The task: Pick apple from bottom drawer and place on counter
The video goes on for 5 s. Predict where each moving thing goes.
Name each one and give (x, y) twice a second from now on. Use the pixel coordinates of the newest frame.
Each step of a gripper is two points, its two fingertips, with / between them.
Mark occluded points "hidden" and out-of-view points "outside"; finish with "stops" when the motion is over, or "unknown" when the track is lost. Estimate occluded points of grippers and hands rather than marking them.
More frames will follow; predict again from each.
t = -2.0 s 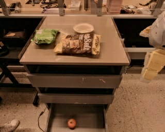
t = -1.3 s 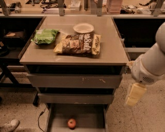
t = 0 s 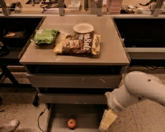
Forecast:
robot gripper: (102, 130)/(105, 94) (94, 131)/(100, 101) (92, 131)/(99, 102) (90, 131)/(97, 103) (88, 131)/(94, 105) (86, 131)/(92, 106) (84, 131)/(90, 108) (82, 131)/(88, 108) (80, 131)/(87, 108) (79, 131)/(85, 109) (78, 131)/(84, 109)

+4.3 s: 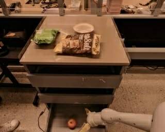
robot gripper: (79, 131)/(85, 109) (79, 131)/(84, 109) (77, 131)/(82, 110) (74, 131)/(80, 109) (72, 131)/(78, 110) (71, 131)/(76, 110) (70, 131)/(75, 110) (70, 131)/(75, 110) (70, 131)/(75, 111) (69, 131)/(73, 113) (67, 131)/(72, 115)

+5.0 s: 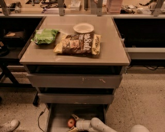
red apple: (72, 123) (71, 124) (71, 124) (74, 122) (77, 119) (80, 117) (81, 116) (84, 113) (86, 110) (88, 107) (90, 103)
robot gripper: (67, 131)/(72, 115) (67, 128)/(70, 117) (67, 128)/(69, 118) (69, 125)/(73, 115) (72, 123)/(76, 113) (75, 120)/(79, 110) (76, 119)/(80, 109) (78, 116)/(83, 106) (79, 114)/(84, 103) (80, 111)/(87, 100) (82, 108)/(89, 95)

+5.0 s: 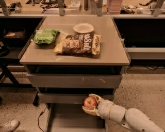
red apple: (90, 103) (90, 100) (90, 97) (90, 89) (90, 84) (97, 76) (110, 61) (112, 54) (114, 47) (113, 46) (112, 48)
robot gripper: (82, 108)/(89, 95) (82, 105)/(89, 91) (81, 102)/(88, 87) (80, 94)/(88, 79) (80, 89)/(88, 74) (87, 81)/(95, 66) (99, 65)/(109, 51) (102, 57)/(111, 45) (105, 49)/(114, 38) (104, 49)/(113, 38) (104, 49)/(112, 40)

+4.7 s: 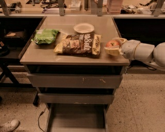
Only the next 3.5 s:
robot gripper: (104, 49)/(112, 39) (104, 50)/(112, 40) (103, 50)/(111, 40) (103, 51)/(113, 40) (101, 55)/(116, 37) (98, 53)/(118, 31) (98, 34)/(119, 13) (98, 20)/(121, 0)

